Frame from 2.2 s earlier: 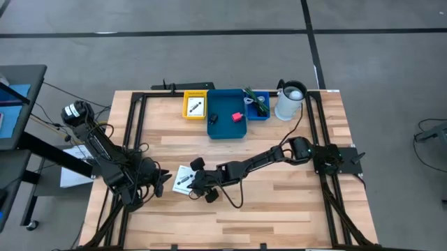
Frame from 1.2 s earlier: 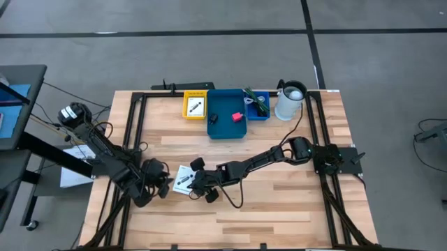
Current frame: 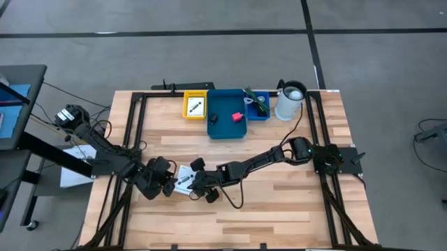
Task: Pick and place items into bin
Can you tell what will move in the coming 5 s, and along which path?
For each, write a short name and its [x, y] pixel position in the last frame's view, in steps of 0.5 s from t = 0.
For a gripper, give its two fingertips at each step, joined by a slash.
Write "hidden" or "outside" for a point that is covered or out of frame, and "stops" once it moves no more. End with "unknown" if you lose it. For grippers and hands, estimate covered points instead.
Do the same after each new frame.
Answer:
white flat packet: [185, 180] [185, 180] [185, 180] [185, 180] [187, 183] [187, 185] [186, 183] [189, 181] [191, 148] [189, 113] [191, 100]
robot's left gripper: [174, 175]/[178, 180] [174, 176]/[178, 181] [176, 176]/[180, 181] [179, 179]/[182, 183] [181, 180]/[184, 184] [185, 184]/[187, 188] [185, 184]/[186, 187] [185, 179]/[185, 180] [190, 151]/[191, 152] [185, 114]/[185, 115] [187, 100]/[188, 100]
robot's right gripper: [194, 183]/[194, 183] [194, 183]/[194, 183] [194, 183]/[194, 183] [194, 183]/[194, 183] [194, 184]/[194, 184] [195, 184]/[195, 184] [195, 186]/[195, 186] [197, 187]/[197, 187] [216, 184]/[216, 184] [224, 189]/[224, 189] [226, 189]/[226, 189]

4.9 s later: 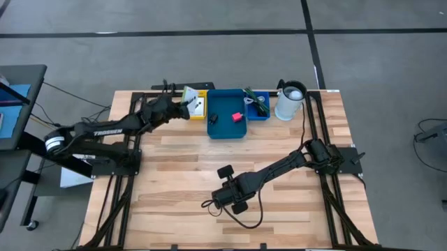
robot's left gripper: [186, 102]/[187, 102] [195, 97]/[196, 97] [192, 98]/[193, 98] [193, 100]/[196, 100] [193, 100]/[198, 102] [194, 94]/[198, 98] [175, 111]/[177, 117] [169, 128]/[172, 134] [171, 134]/[173, 140] stops
robot's right gripper: [226, 188]/[226, 188] [228, 190]/[228, 190] [232, 194]/[232, 194] [233, 195]/[233, 195] [232, 194]/[232, 194] [231, 186]/[231, 186] [238, 158]/[238, 158] [266, 152]/[266, 152] [277, 144]/[277, 144] stops

